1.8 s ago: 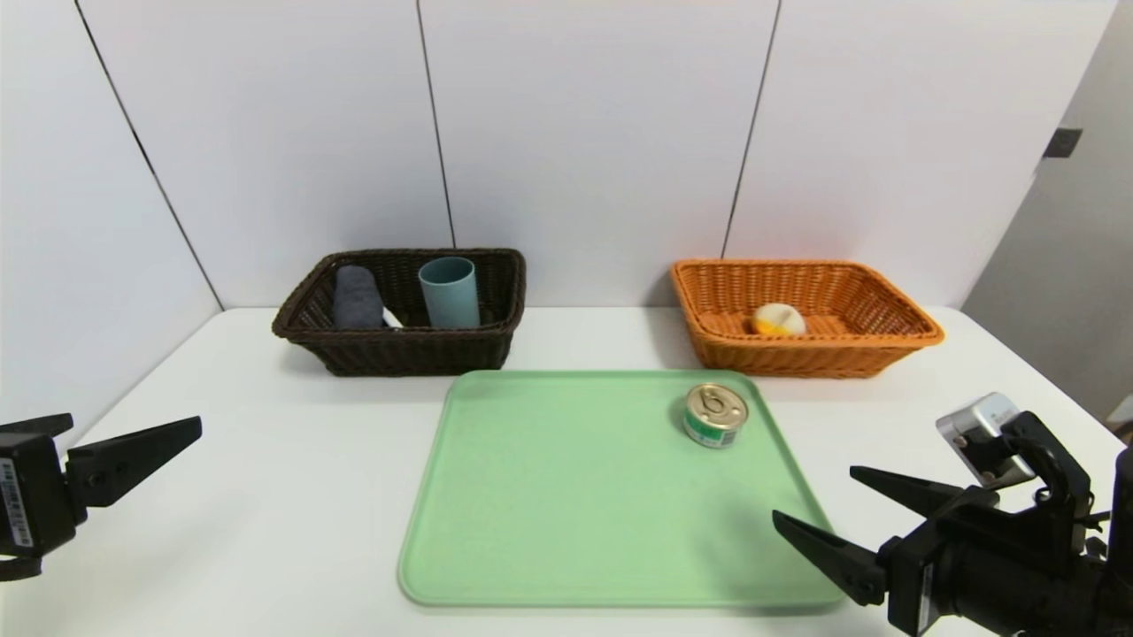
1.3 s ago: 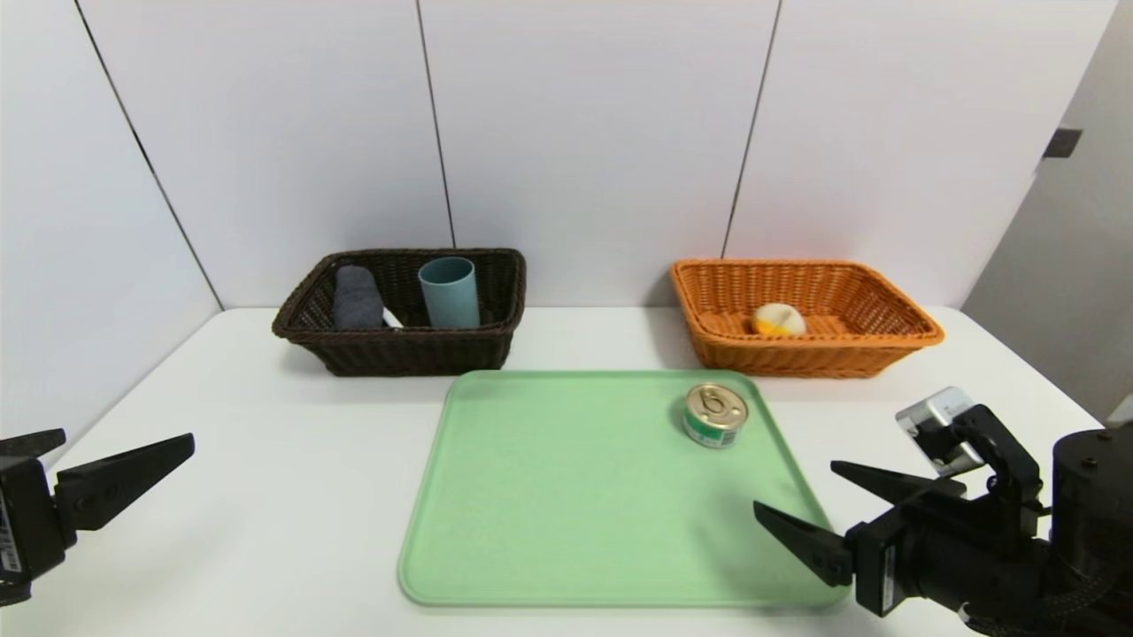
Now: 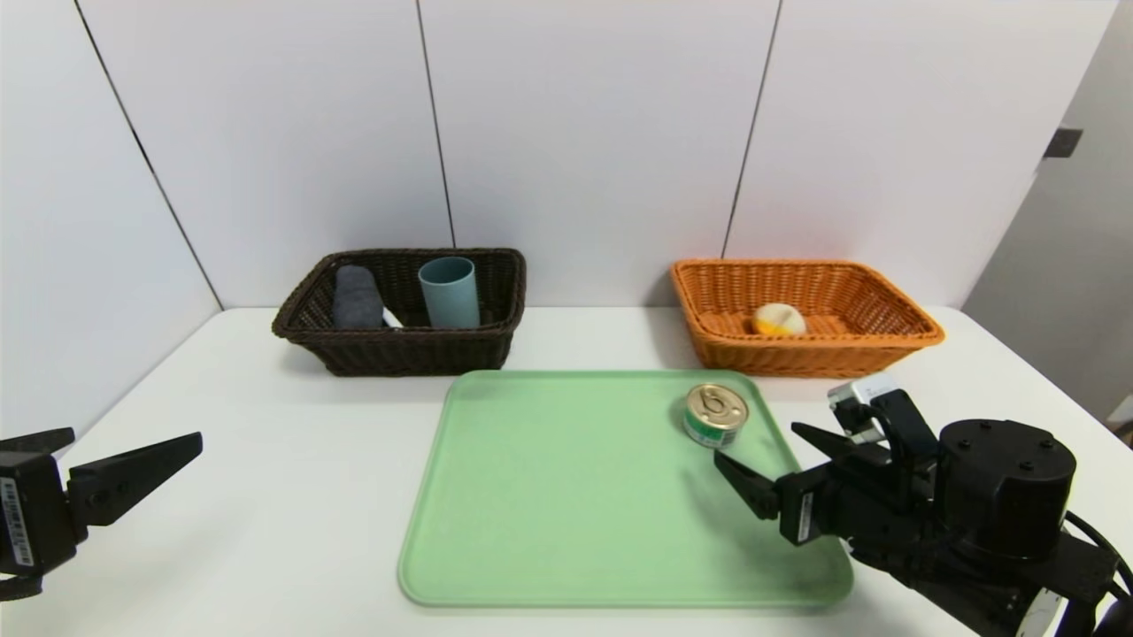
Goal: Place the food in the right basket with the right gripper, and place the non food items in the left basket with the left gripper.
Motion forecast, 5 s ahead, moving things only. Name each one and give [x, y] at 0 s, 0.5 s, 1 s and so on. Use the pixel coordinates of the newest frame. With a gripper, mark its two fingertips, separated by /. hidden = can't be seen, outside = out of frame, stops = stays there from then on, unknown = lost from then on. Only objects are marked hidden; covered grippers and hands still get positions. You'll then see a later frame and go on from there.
robot's right gripper: [726, 460]/[799, 432] [724, 447]/[796, 422] [716, 455]/[787, 428] [707, 446]/[777, 420] [695, 439]/[764, 413] [690, 436]/[758, 412] [688, 437]/[755, 414] [683, 433]/[749, 411] [690, 436]/[739, 420] [695, 435]/[732, 422] [677, 423]/[714, 406]

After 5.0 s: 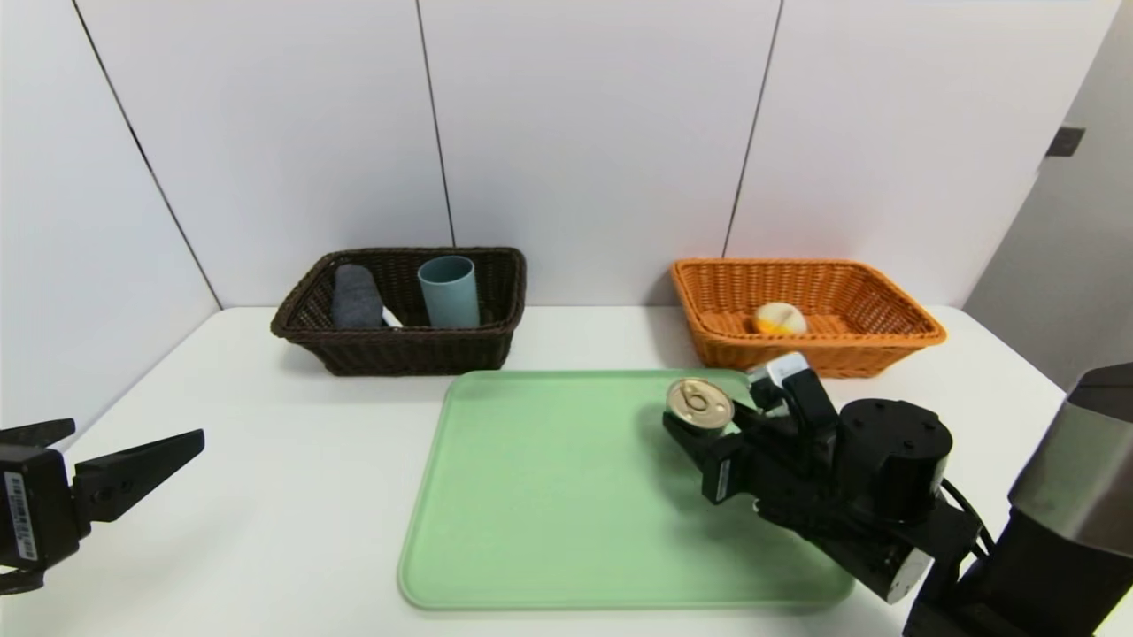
small tin can with green label: [697, 410] [718, 322] [755, 233] [810, 189] [811, 229] [803, 245] [796, 261] [806, 269] [818, 278] [814, 290] [808, 301]
robot's left gripper: [73, 428]/[198, 434] [77, 431]/[201, 436] [85, 427]/[208, 432] [91, 427]/[214, 432] [96, 425]/[218, 430] [96, 423]/[218, 428] [95, 420]/[217, 424] [93, 418]/[216, 422] [89, 421]/[211, 425] [86, 420]/[209, 424] [75, 397]/[200, 399]
robot's right gripper: [677, 423]/[714, 406] [677, 369]/[719, 352] [723, 225]/[769, 217] [799, 189]/[844, 189] [796, 233]/[835, 239] [783, 252]/[820, 257] [781, 262]/[818, 267] [794, 268]/[830, 270] [805, 278]/[841, 280] [805, 285]/[852, 288] [809, 268]/[869, 273]

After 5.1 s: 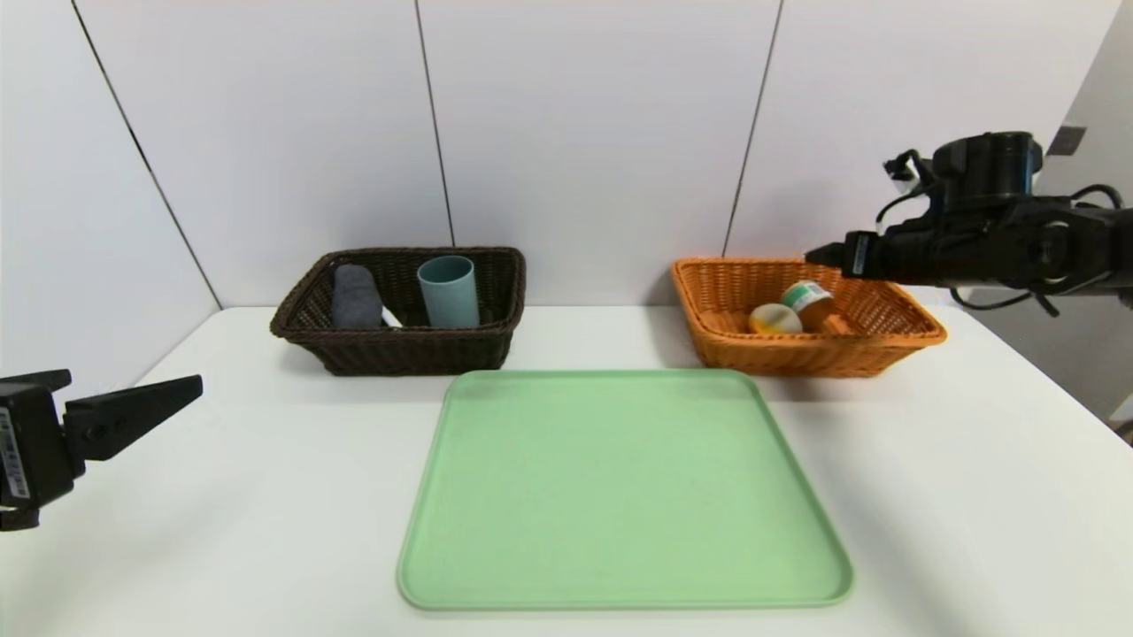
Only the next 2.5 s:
robot's left gripper: [71, 386]/[197, 387] [1, 388]/[136, 383] outside outside outside outside
robot's right gripper: [814, 263]/[876, 267] [902, 253]/[988, 259] [1110, 312]/outside outside outside outside

